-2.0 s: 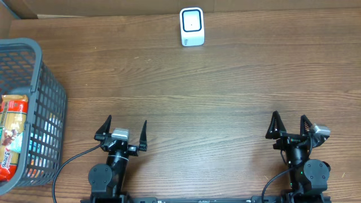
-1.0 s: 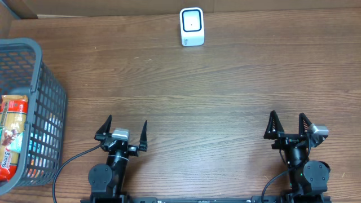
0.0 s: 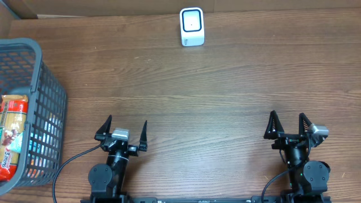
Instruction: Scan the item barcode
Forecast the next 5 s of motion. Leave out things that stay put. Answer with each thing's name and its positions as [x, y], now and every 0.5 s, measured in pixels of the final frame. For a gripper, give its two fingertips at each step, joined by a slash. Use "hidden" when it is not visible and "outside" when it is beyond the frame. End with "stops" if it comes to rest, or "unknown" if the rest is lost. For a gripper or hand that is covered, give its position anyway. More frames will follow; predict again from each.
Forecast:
left gripper: [111, 115]/[146, 120] [111, 115]/[146, 120] [111, 115]/[146, 120] [112, 115]/[147, 121] [110, 103]/[146, 110] [109, 88]/[144, 97] [96, 39]/[122, 55] [36, 37]/[49, 52] [0, 59]/[8, 72] [3, 72]/[24, 80] [0, 87]/[10, 95]

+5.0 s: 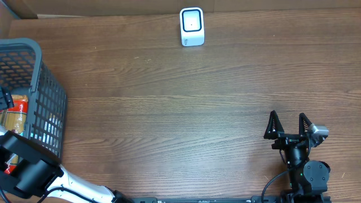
orange spaghetti pack: [10, 138] [10, 138] [10, 138] [9, 134] [1, 100] [1, 87] [1, 82] [1, 76] [100, 66] [141, 63] [141, 63]
small teal packet: [27, 143] [27, 143] [27, 143] [30, 139] [35, 131] stops
left gripper: [0, 87]/[10, 95] [1, 99]/[26, 101] [1, 101]/[21, 103] [0, 99]/[19, 100] outside outside outside outside [116, 28]/[130, 48] [135, 33]/[148, 56] [144, 40]/[156, 62]

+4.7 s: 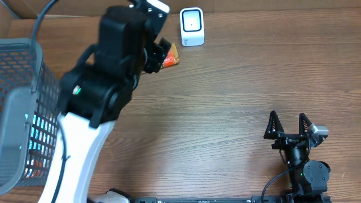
orange spaghetti pack: [141, 63] [141, 63] [141, 63] [142, 64] [147, 75] [161, 88] [169, 95] stops
left gripper: [148, 37]/[161, 61] [141, 42]/[153, 63] [135, 47]/[144, 66] [135, 54]/[144, 73] [140, 65]/[150, 83] [154, 77]/[167, 94] [131, 73]/[147, 91] [81, 58]/[98, 76] [30, 43]/[49, 62] [0, 56]/[16, 70] outside

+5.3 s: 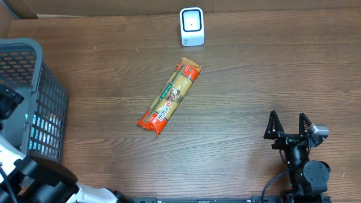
small teal packet: [35, 131] [35, 132] [35, 134] [35, 134] [35, 134] [35, 134] [35, 134] [35, 134] [35, 134] [31, 132] [19, 126]
left gripper: [3, 87]/[21, 100] [14, 100]/[29, 114] [20, 109]/[34, 123] [24, 115]/[35, 125] [26, 117]/[35, 125] [24, 115]/[34, 124] [19, 106]/[32, 120] [22, 112]/[34, 124] [26, 117]/[35, 125] [25, 117]/[32, 123] [14, 111]/[22, 117]

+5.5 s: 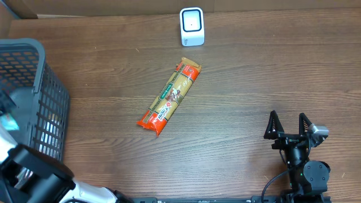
orange spaghetti pack: [170, 96] [170, 96] [170, 96] [171, 96] [174, 97] [180, 100] stops
small teal packet: [7, 120] [25, 61] [117, 69] [138, 100] [142, 117] [155, 127] stops
left gripper: [3, 104]/[12, 111] [23, 54]/[26, 62] [122, 56]/[127, 63] [142, 88]/[147, 95] [145, 105]/[151, 111] [159, 115]/[166, 120] [142, 75]/[154, 87] [91, 56]/[108, 74] [9, 74]/[29, 91] [9, 104]/[29, 120] [27, 113]/[41, 133]

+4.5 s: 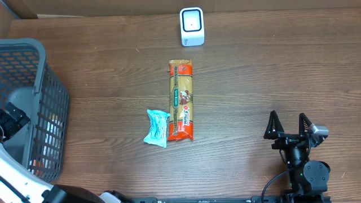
white tube with gold cap: [49, 138] [49, 138] [48, 139] [42, 140] [36, 141] [17, 122] [9, 76] [40, 53] [106, 71] [129, 106] [139, 120]
left gripper: [9, 104]/[29, 120] [27, 113]/[41, 133] [33, 119]/[47, 133] [31, 119]/[43, 128] [25, 119]/[36, 125] [8, 101]/[19, 106] [1, 59]/[7, 59] [29, 36]/[38, 43] [109, 55]/[119, 63] [129, 90]/[139, 94] [136, 102]/[148, 105]

